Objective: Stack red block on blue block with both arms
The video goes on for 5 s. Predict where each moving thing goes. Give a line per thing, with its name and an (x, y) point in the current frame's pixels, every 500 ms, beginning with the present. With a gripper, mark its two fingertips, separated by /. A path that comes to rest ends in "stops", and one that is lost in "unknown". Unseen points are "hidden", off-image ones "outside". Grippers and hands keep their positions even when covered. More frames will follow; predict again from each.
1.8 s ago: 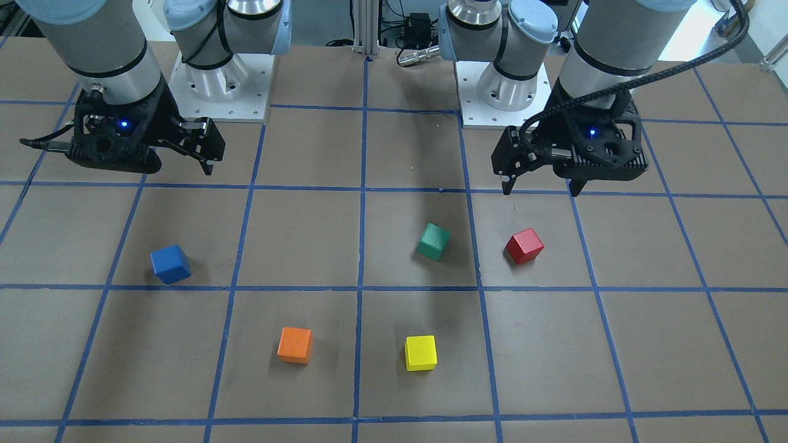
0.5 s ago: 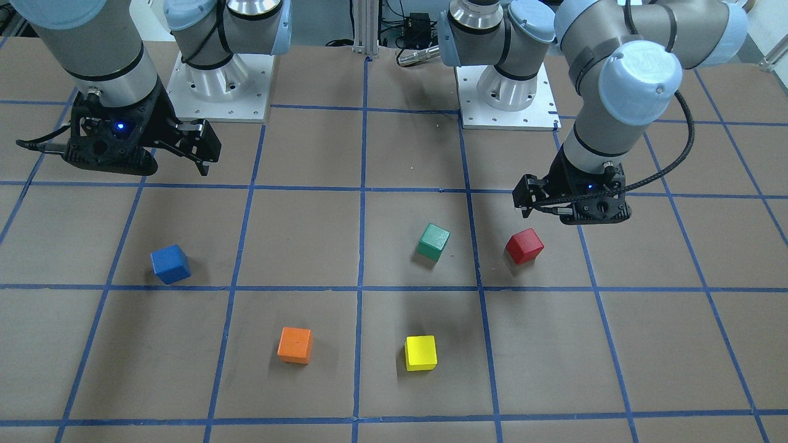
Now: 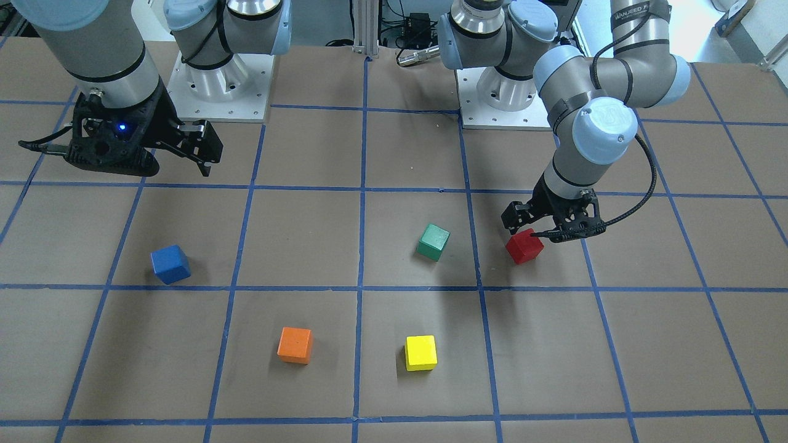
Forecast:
red block: (524, 246) (528, 249) (532, 252) (516, 256) (446, 263) (376, 270) (359, 281) stops
robot's left gripper: (553, 223)/(513, 231) (545, 232)/(509, 243) (538, 238)/(510, 248) (537, 253)/(514, 258) (453, 262)/(425, 261) (379, 266)/(351, 265) (372, 277)/(346, 276) (388, 281)/(343, 279) (473, 256)/(419, 254) (524, 196)/(466, 197) (564, 159)/(501, 163)
robot's right gripper: (206, 172)/(144, 166) (207, 171)/(145, 165) (208, 172)/(146, 166) (208, 172)/(146, 166) (209, 171)/(147, 166) (212, 171)/(150, 166) (208, 175)/(147, 170) (211, 182)/(151, 177) (220, 203)/(162, 198) (273, 246)/(219, 248) (331, 274)/(280, 278)

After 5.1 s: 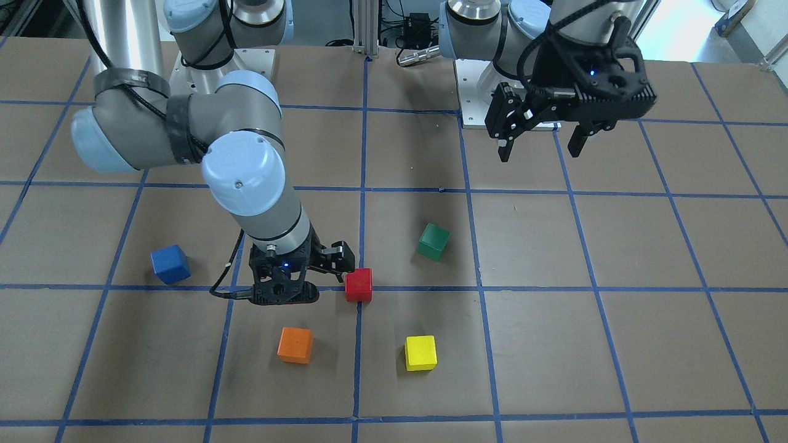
red block: (358, 284) (358, 285) (358, 286) (355, 287) (340, 286) (306, 282) (232, 272) (159, 261) (147, 257) (152, 255) (158, 253)
robot's left gripper: (568, 154)/(505, 158) (580, 143)/(513, 144) (580, 148)/(513, 144) (570, 149)/(507, 142) (573, 140)/(510, 136) stops
robot's right gripper: (338, 276)/(288, 280) (364, 281)/(317, 282) (376, 285)/(331, 286) (378, 287)/(337, 289) (369, 292)/(342, 293) (322, 285)/(292, 284) (231, 275)/(198, 276) (176, 261)/(144, 268) (165, 255)/(135, 263) (170, 257)/(140, 265) (176, 255)/(147, 263)

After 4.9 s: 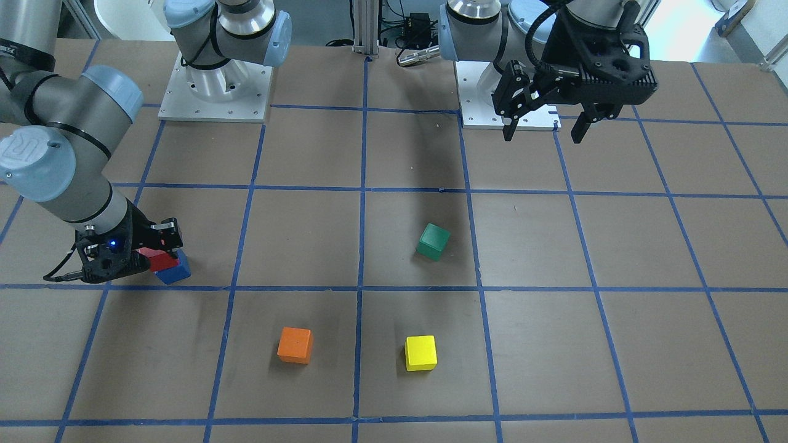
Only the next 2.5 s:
robot's right gripper: (175, 255)/(147, 263) (176, 255)/(147, 263) (176, 255)/(147, 263) (179, 253)/(139, 263) (166, 250)/(112, 261) (147, 209)/(85, 216)

